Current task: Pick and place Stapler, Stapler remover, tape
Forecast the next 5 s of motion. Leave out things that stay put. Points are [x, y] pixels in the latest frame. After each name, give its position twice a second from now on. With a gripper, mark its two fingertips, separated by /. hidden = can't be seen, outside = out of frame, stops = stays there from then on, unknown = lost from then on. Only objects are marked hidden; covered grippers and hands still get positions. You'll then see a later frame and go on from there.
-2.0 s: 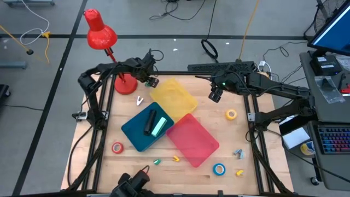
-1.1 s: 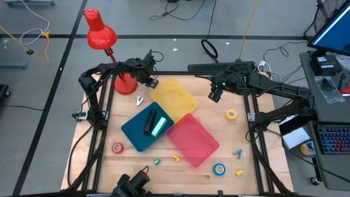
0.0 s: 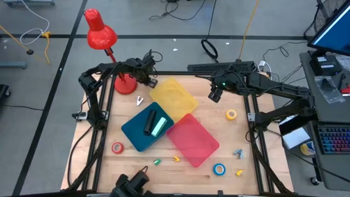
robot's left gripper: [146, 83]/[147, 84] [146, 83]/[148, 84] [147, 84]/[149, 85] [147, 80]/[149, 81] [145, 78]/[152, 81] [146, 83]/[152, 86] [146, 84]/[148, 84] [141, 78]/[143, 79] [136, 108]/[138, 108] [135, 128]/[137, 129] [138, 132]/[141, 132]

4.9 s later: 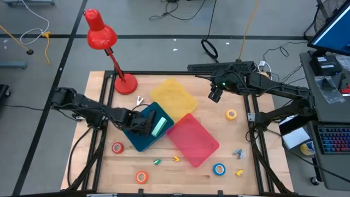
robot's left gripper: [138, 131]/[140, 132] [138, 131]/[142, 132] [138, 130]/[145, 132] [148, 135]/[153, 140] [153, 157]/[157, 161] [157, 164]/[163, 168] [156, 159]/[163, 163] [157, 155]/[163, 160] [157, 155]/[163, 161] [157, 155]/[162, 161] [154, 154]/[159, 160]
robot's right gripper: [211, 84]/[215, 77] [211, 84]/[215, 77] [208, 89]/[212, 82] [209, 88]/[212, 82] [209, 88]/[212, 82] [209, 89]/[212, 81] [209, 89]/[212, 81] [208, 88]/[211, 81] [216, 102]/[217, 95] [217, 116]/[216, 109] [218, 115]/[217, 108]

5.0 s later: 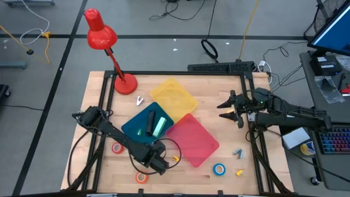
robot's left gripper: [154, 154]/[159, 160] [154, 156]/[160, 162] [156, 157]/[162, 163] [156, 157]/[162, 163] [155, 158]/[162, 163] [154, 159]/[160, 164] [155, 161]/[157, 164] [163, 149]/[165, 151] [141, 123]/[143, 124] [141, 126]/[142, 127] [141, 122]/[142, 124]

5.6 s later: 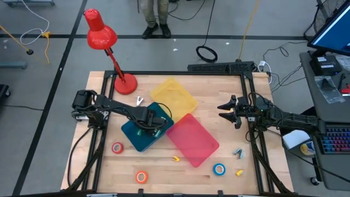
robot's left gripper: [140, 125]/[142, 127] [139, 124]/[143, 128] [139, 122]/[146, 125] [168, 142]/[172, 147] [176, 170]/[178, 175] [172, 176]/[175, 181] [174, 173]/[179, 177] [175, 159]/[179, 163] [178, 161]/[180, 167] [175, 160]/[177, 167] [176, 158]/[177, 165]

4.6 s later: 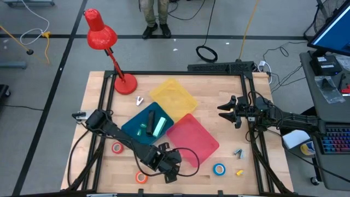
robot's left gripper: [175, 160]/[176, 166] [176, 157]/[177, 164] [177, 155]/[178, 162] [178, 157]/[178, 163] [177, 156]/[178, 163] [176, 158]/[177, 164] [175, 166]/[175, 168] [152, 139]/[154, 140] [136, 135]/[137, 136] [133, 129]/[134, 130] [131, 125]/[136, 127]

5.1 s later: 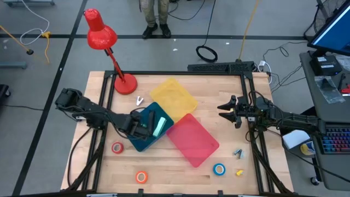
robot's left gripper: [131, 124]/[137, 128] [137, 126]/[144, 129] [145, 134]/[151, 137] [143, 137]/[149, 139] [142, 135]/[148, 139] [141, 139]/[147, 142] stops
robot's right gripper: [218, 113]/[217, 108] [224, 119]/[221, 113] [234, 134]/[230, 129] [254, 160]/[250, 155] [257, 174]/[254, 169] [248, 175]/[245, 169] [245, 180]/[239, 170] [241, 179]/[236, 170] [240, 177]/[237, 167] [241, 173]/[238, 165] [242, 169]/[240, 164]

